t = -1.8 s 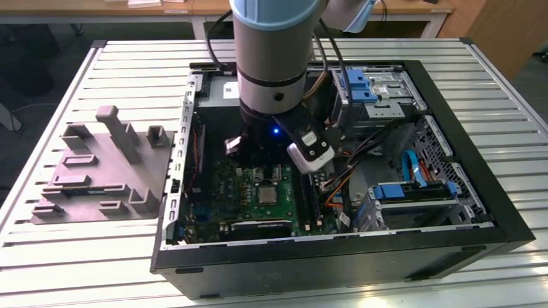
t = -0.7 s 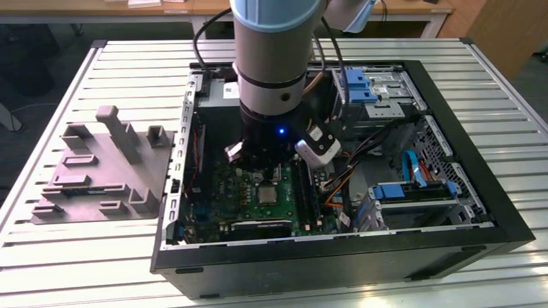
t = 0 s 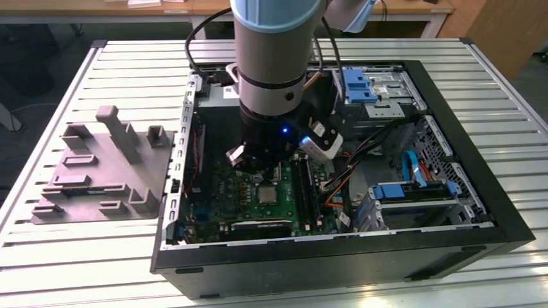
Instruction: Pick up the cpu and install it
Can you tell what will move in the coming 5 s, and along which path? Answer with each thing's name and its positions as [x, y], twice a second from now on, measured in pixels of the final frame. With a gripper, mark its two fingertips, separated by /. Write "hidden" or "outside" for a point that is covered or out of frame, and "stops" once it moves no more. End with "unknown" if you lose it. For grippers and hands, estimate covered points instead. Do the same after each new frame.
gripper: [269, 178]/[269, 178] [269, 179]/[269, 179] [269, 179]/[269, 179] [269, 179]/[269, 179] [269, 180]/[269, 180] [269, 180]/[269, 180] [269, 180]/[269, 180] [270, 172]/[270, 173] [273, 164]/[273, 164] [281, 163]/[280, 163] [285, 163]/[285, 163]

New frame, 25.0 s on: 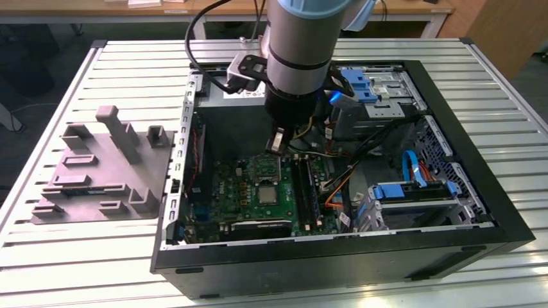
metal CPU socket load plate: [265, 168] [265, 169] [265, 170] [265, 171] [266, 175] [266, 181] [267, 186] [267, 192] stops
gripper: [282, 154]/[282, 154] [282, 156]/[282, 156] [282, 158]/[282, 158] [283, 160]/[283, 160] [283, 163]/[283, 163] [283, 165]/[283, 165] [283, 167]/[283, 167] [283, 171]/[283, 171] stops

